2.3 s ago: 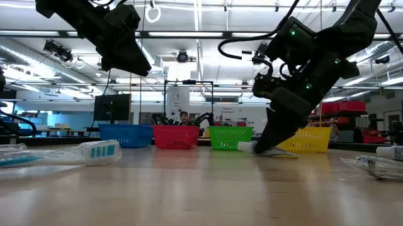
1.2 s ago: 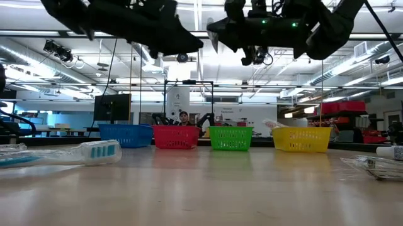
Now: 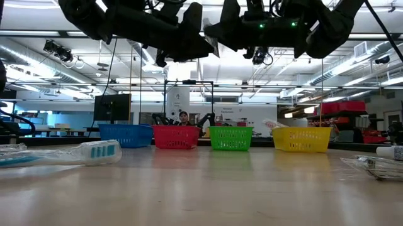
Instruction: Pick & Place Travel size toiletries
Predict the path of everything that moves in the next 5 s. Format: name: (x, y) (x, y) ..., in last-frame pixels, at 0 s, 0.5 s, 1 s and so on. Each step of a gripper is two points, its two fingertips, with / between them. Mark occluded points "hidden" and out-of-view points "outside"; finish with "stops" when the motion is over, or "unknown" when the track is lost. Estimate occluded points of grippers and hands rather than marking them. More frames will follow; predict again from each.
small white toothpaste tube: (211, 38) (208, 32) (208, 34) (207, 34) (207, 40) (191, 45) hidden hidden hidden hidden hidden
robot's left gripper: (208, 55)/(213, 51) (210, 52)/(214, 48) (209, 52)/(214, 48) (210, 53)/(211, 52) (210, 56)/(210, 56) (190, 63)/(190, 63) (131, 106)/(131, 106) (119, 137)/(119, 137) (116, 138)/(118, 139) (119, 127)/(123, 128) (134, 93)/(137, 92)
robot's right gripper: (205, 32)/(208, 35) (202, 25)/(205, 29) (202, 27)/(204, 31) (202, 26)/(204, 30) (200, 34)/(203, 39) (210, 59)/(217, 65) (218, 77)/(223, 83) (219, 78)/(223, 84) (219, 78)/(223, 84) (219, 77)/(223, 84) (217, 81)/(221, 87)

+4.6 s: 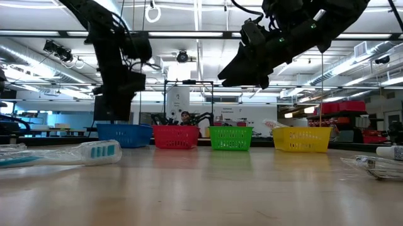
small clear plastic toiletry packet: (378, 168) (378, 168) (378, 168) (378, 168) (378, 168) (378, 168) (380, 168) (318, 135) hidden hidden hidden
robot's left gripper: (122, 121)/(126, 122) (134, 91)/(137, 89) (133, 84)/(136, 82) (137, 82)/(141, 80) (139, 80)/(142, 79) stops
robot's right gripper: (219, 78)/(223, 85) (217, 81)/(221, 87) (245, 80)/(241, 92) (267, 63)/(259, 84) (311, 98)/(307, 118) outside/(390, 145) (386, 191)/(363, 183) (331, 160)/(326, 158) (224, 111)/(227, 110) (222, 129)/(224, 127) (217, 121)/(221, 120)

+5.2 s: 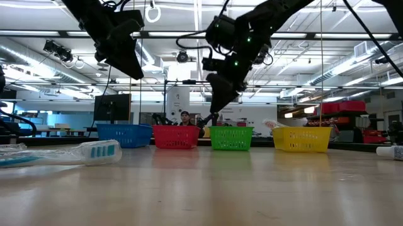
plastic-wrapped toothbrush: (9, 149) (9, 149) (9, 149) (9, 149) (9, 150) (27, 142) (72, 127) (118, 121) (156, 115) (161, 114) (167, 114)
robot's left gripper: (139, 78)/(142, 77) (131, 80)/(134, 76) (44, 106)/(50, 103) (3, 136)/(15, 139) outside (27, 151)/(30, 152) (132, 102)/(132, 102) (166, 96)/(166, 96) (187, 87)/(187, 87) (194, 83)/(194, 83) (193, 84)/(193, 84)
robot's right gripper: (212, 112)/(216, 111) (200, 102)/(202, 104) (195, 96)/(196, 99) (192, 94)/(193, 97) (191, 93)/(192, 96) (188, 91)/(190, 94) (200, 100)/(201, 102) (189, 112)/(191, 113) (179, 102)/(183, 107) (176, 94)/(179, 100) (180, 103)/(181, 104)

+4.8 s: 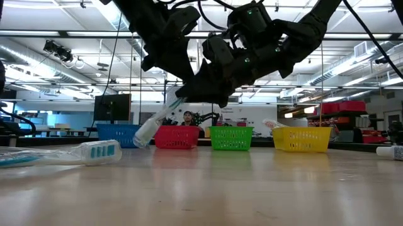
plastic-wrapped toothbrush: (164, 114) (171, 114) (217, 104) (259, 106) (300, 111) (296, 120) (285, 128) stops
robot's left gripper: (193, 83)/(194, 83) (193, 83)/(194, 83) (185, 82)/(190, 82) (172, 83)/(177, 84) (171, 85)/(177, 86) (171, 85)/(177, 86) (167, 87)/(172, 89) (145, 98)/(147, 100) (127, 99)/(129, 97) (97, 115)/(96, 111) (102, 101)/(100, 92)
robot's right gripper: (177, 95)/(179, 100) (181, 102)/(181, 103) (214, 95)/(215, 96) (281, 70)/(282, 70) (300, 95)/(301, 95) (298, 116)/(299, 116) (279, 110)/(282, 110) (238, 76)/(239, 80) (233, 71)/(231, 79) (224, 97)/(225, 103) (218, 94)/(218, 101)

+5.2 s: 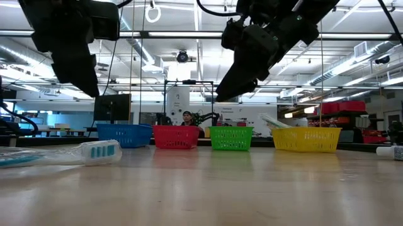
white printed toothpaste tube: (394, 153) (394, 153) (394, 153) (394, 153) (394, 153) (394, 153) (379, 144) (305, 102) (231, 59) (202, 44) (205, 48)
robot's left gripper: (96, 96)/(95, 85) (88, 93)/(86, 80) (87, 93)/(85, 80) (92, 92)/(91, 81) (93, 92)/(90, 82) (106, 93)/(103, 85) (112, 97)/(110, 90) (113, 97)/(111, 90) (130, 95)/(133, 90) (175, 54)/(181, 49) (193, 62)/(199, 61)
robot's right gripper: (218, 93)/(218, 100) (220, 91)/(219, 99) (220, 91)/(219, 99) (219, 90)/(219, 99) (303, 126)/(307, 130) outside outside (376, 156)/(379, 156) (212, 73)/(214, 79) (204, 44)/(208, 49) (204, 46)/(209, 51)

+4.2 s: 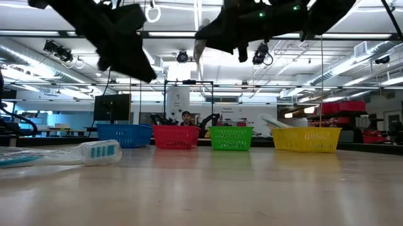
white printed toothpaste tube: (201, 42) (204, 46) (206, 50) (209, 53) (209, 53) (207, 58) (170, 98) hidden hidden hidden hidden
robot's left gripper: (149, 83)/(154, 79) (179, 51)/(185, 48) (197, 67)/(203, 66) (201, 63)/(208, 63) (204, 63)/(204, 63) (199, 68)/(199, 68) (159, 103)/(159, 103) (121, 128)/(121, 128) (119, 129)/(122, 131) (128, 115)/(133, 116) (121, 96)/(125, 93)
robot's right gripper: (195, 38)/(199, 44) (204, 45)/(209, 50) (204, 50)/(209, 55) (204, 49)/(209, 54) (204, 49)/(209, 54) (202, 61)/(208, 67) (215, 92)/(223, 96) (216, 94)/(224, 98) (213, 92)/(219, 98) (216, 95)/(221, 100) (218, 98)/(223, 103)

